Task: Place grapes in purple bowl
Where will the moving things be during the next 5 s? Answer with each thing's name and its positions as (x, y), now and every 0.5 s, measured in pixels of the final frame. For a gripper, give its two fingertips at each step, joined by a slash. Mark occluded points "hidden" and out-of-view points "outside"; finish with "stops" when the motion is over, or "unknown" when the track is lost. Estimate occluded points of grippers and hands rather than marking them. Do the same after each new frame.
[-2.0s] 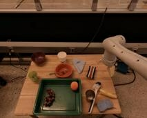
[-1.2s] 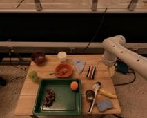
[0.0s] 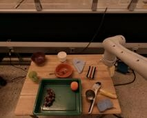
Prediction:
robot's right gripper: (110, 77)/(98, 66) (110, 77)/(98, 66) (108, 79)/(96, 68) (95, 84)/(82, 74) (82, 88)/(68, 79) (82, 88)/(67, 80) (80, 89)/(66, 81) (68, 92)/(54, 85) (64, 94)/(49, 89) (61, 96)/(46, 91) (59, 97)/(44, 93)

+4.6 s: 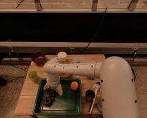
bunch of red grapes: (50, 98) (50, 98) (50, 98) (50, 99) (50, 98) (51, 93) (49, 84) (47, 79) (47, 78) (48, 70) (49, 61)
robot's right gripper: (60, 96)/(45, 92) (58, 97)/(44, 93) (57, 97)/(46, 94) (54, 95)/(51, 94) (55, 95)/(52, 94) (54, 91)/(51, 89) (50, 83)/(47, 82) (48, 77)/(44, 76) (48, 77)/(44, 76) (49, 71)/(46, 70) (50, 59)/(47, 58)

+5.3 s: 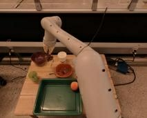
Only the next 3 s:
bunch of red grapes: (49, 56) (44, 56) (41, 57) (38, 55) (37, 55) (38, 57) (38, 58)
robot's right gripper: (49, 55)/(47, 54) (46, 54)/(43, 53) (42, 53)/(39, 52) (41, 51)/(37, 49) (41, 54)/(30, 48) stops

